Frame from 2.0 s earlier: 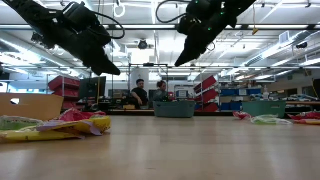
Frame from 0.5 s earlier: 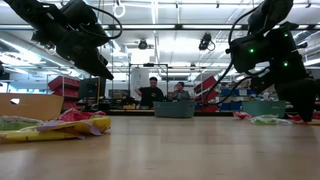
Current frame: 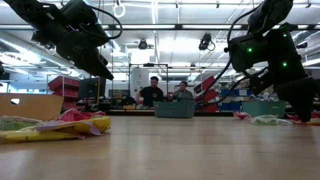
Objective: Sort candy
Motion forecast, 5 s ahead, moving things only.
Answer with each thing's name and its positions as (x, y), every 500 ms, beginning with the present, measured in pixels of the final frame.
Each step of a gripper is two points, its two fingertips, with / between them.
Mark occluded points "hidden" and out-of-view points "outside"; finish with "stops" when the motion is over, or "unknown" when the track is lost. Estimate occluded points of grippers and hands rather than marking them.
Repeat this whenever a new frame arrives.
yellow candy packet: (311, 122) (306, 122) (305, 122) (305, 122) (305, 122) (305, 122) (304, 122) (293, 109) (227, 74) (180, 78) (170, 100)
green candy packet: (270, 120) (270, 120) (270, 120) (270, 120) (270, 120) (269, 120) (269, 120) (256, 116) (245, 118) (245, 120) (245, 120)
robot's left gripper: (112, 78)/(112, 78) (112, 78)/(112, 78) (111, 80)/(111, 80) (113, 78)/(113, 78) (115, 78)/(115, 78) (111, 84)/(111, 84) (110, 84)/(110, 84) (110, 84)/(110, 84) (112, 82)/(112, 82) (111, 83)/(111, 82) (109, 85)/(109, 85)
robot's right gripper: (308, 124)/(307, 123) (273, 107)/(273, 107) (318, 120)/(311, 115) outside (295, 87)/(295, 87) (278, 90)/(278, 89) (311, 127)/(306, 120) (294, 115)/(293, 115) (214, 64)/(214, 64) (173, 74)/(173, 74) (168, 100)/(168, 99)

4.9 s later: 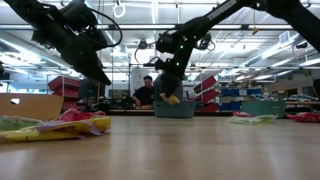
yellow candy packet: (170, 99) (171, 107) stops
robot's right gripper: (167, 97)/(168, 97) (167, 98)/(170, 96) (171, 105)/(171, 104) (174, 70)/(174, 70) (218, 61)/(218, 61) outside outside outside outside outside outside

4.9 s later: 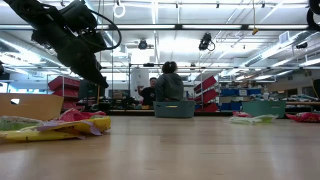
yellow candy packet: hidden hidden hidden (212, 79) (178, 97) (175, 103) (174, 105) (174, 107) stops
robot's left gripper: (107, 87)/(107, 87) (107, 87)/(107, 87) (109, 86)/(109, 86) (116, 79)/(116, 79) (117, 78)/(117, 78) (117, 78)/(117, 78) (114, 81)/(114, 81) (114, 81)/(114, 81) (114, 81)/(114, 81) (116, 79)/(116, 79) (114, 77)/(114, 77)
robot's right gripper: outside outside outside (199, 74)/(199, 74) (178, 94)/(178, 94) (180, 97)/(182, 96) (171, 98)/(172, 98) (169, 108)/(169, 108) (166, 101)/(166, 101) (165, 108)/(165, 108) (160, 70)/(160, 70)

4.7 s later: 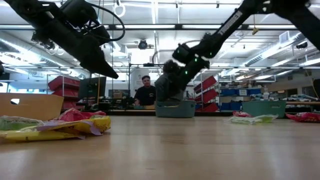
yellow candy packet: (78, 125) (78, 125) (78, 125) (78, 125) (78, 126) (82, 126) (84, 127) (84, 126) (83, 123) (88, 119) (118, 111)
robot's left gripper: (117, 77)/(117, 77) (107, 77)/(107, 77) (82, 65)/(77, 61) (104, 92)/(92, 81) (100, 132)/(84, 127) (99, 119)/(93, 116) (112, 101)/(112, 101) (85, 112)/(85, 112) (82, 109)/(82, 109) (93, 93)/(93, 93) (108, 69)/(108, 68)
robot's right gripper: (162, 97)/(162, 97) (158, 64)/(158, 64) (163, 72)/(163, 72) (168, 78)/(168, 78) (168, 77)/(168, 77) (168, 78)/(168, 78) (163, 76)/(163, 77) (138, 95)/(132, 96) (120, 126)/(115, 123) (122, 117)/(122, 117) (158, 73)/(158, 73)

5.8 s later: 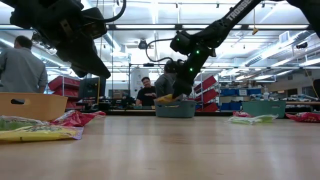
yellow candy packet: (167, 100) (169, 103) (170, 105) stops
yellow candy packet: (39, 134) (39, 134) (40, 134) (40, 134) (40, 134) (41, 135) (52, 115) (102, 84) (137, 63) (147, 55) (154, 59)
robot's left gripper: (109, 76)/(109, 76) (96, 82)/(95, 82) (71, 81)/(62, 68) (55, 102)/(34, 81) (62, 135)/(45, 121) (63, 145)/(50, 142) (70, 120)/(69, 120) (115, 70)/(115, 70) (145, 50)/(145, 50) (145, 50)/(145, 50) (153, 43)/(153, 43)
robot's right gripper: (173, 98)/(173, 98) (176, 104)/(177, 102) (179, 80)/(183, 78) (174, 68)/(178, 67) (174, 66)/(176, 65) (174, 66)/(176, 64) (179, 58)/(180, 57) (185, 60)/(185, 60) (165, 58)/(168, 64) (158, 42)/(161, 53) (159, 46)/(161, 51)

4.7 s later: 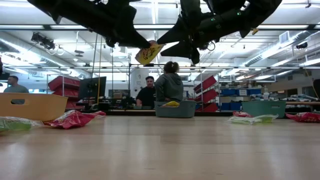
yellow candy packet: (149, 53) (158, 63) (166, 72) (170, 90) (172, 102) stops
robot's left gripper: (149, 45)/(149, 45) (153, 42)/(153, 42) (145, 35)/(150, 34) (147, 33)/(148, 33) (143, 45)/(143, 45) (141, 50)/(141, 50) (137, 50)/(137, 50) (137, 52)/(137, 52) (137, 51)/(137, 51) (141, 48)/(141, 48) (140, 49)/(140, 49)
robot's right gripper: (158, 43)/(162, 53) (160, 48)/(160, 48) (169, 66)/(169, 66) (184, 86)/(184, 86) (184, 104)/(184, 104) (183, 85)/(189, 89) (176, 95)/(176, 95) (175, 106)/(175, 106) (187, 73)/(189, 74) (265, 28)/(262, 42) outside

